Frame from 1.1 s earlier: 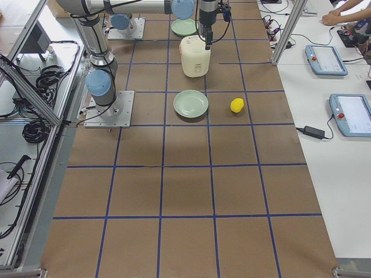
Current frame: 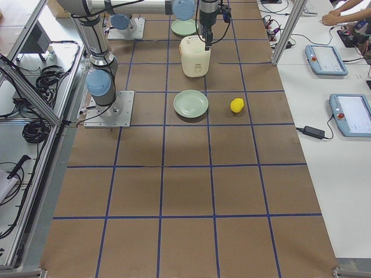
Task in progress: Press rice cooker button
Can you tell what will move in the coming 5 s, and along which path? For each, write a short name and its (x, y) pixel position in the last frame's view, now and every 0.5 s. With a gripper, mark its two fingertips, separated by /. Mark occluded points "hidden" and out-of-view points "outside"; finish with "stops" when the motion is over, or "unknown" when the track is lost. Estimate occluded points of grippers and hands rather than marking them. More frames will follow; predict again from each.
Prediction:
robot gripper: (207, 50)/(209, 50) (203, 48)/(205, 48) (199, 47)/(201, 47) (197, 46)/(198, 46) (198, 48)/(200, 48) (199, 50)/(201, 50) (200, 49)/(202, 49) (200, 50)/(202, 50) stops

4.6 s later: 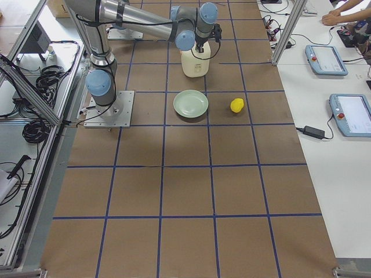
cream rice cooker lid: (195, 45) (195, 45) (195, 45) (195, 45) (195, 43) (194, 39) (193, 30) (193, 28) stops
robot gripper: (199, 52)/(201, 52) (199, 52)/(201, 52) (199, 53)/(201, 53) (199, 54)/(201, 54) (201, 54)/(203, 54) (203, 54)/(205, 54) (212, 51)/(213, 51) (216, 47)/(218, 47) (217, 44)/(219, 44) (215, 46)/(217, 46) (212, 49)/(214, 49)

